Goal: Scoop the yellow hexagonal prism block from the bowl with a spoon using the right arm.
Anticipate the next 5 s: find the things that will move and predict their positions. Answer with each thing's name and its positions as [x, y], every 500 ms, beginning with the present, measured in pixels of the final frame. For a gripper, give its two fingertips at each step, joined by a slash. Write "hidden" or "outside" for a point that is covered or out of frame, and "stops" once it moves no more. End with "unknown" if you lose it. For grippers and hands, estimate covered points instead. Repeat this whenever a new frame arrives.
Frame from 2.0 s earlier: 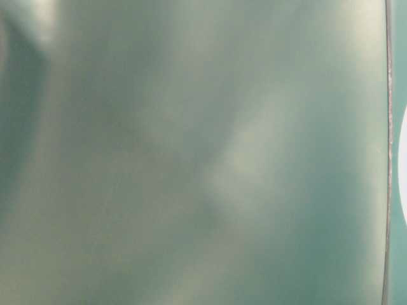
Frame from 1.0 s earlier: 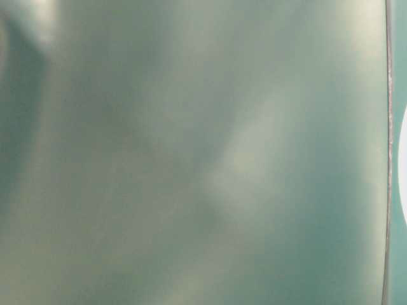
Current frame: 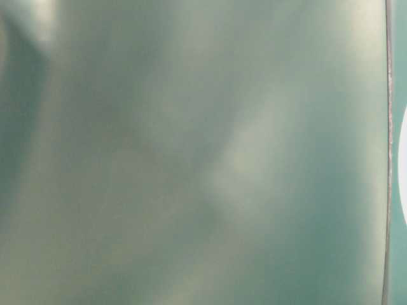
red plastic spoon: hidden hidden hidden [375, 52] [374, 67] [373, 67] [385, 70] [398, 80] [400, 76] [397, 67] hidden
black robot gripper: outside outside outside [361, 27]/[354, 35] [361, 45]/[354, 55] [359, 45]/[352, 56] [374, 55]/[368, 64] [393, 70]/[388, 78] [403, 77]/[401, 84] [406, 82]/[406, 88] [406, 103]/[406, 107]

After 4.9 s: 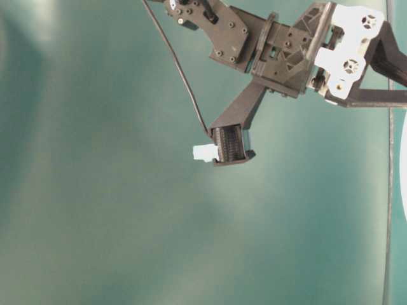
red plastic spoon: hidden hidden hidden hidden hidden [295, 126] [292, 125] [288, 123] [283, 121] [278, 123] [275, 124]
yellow hexagonal prism block: hidden hidden hidden hidden hidden [293, 172] [290, 171] [285, 169] [281, 167] [275, 169] [273, 170]
black robot gripper: [406, 97]/[406, 102] [406, 121]/[406, 125] [406, 139]/[406, 142] [406, 143]/[406, 146] [357, 125]/[355, 129] [307, 107]/[304, 111] [286, 99]/[282, 104] [282, 97]/[278, 102] [278, 96]/[274, 101] [273, 99]/[269, 103] [271, 100]/[266, 104]

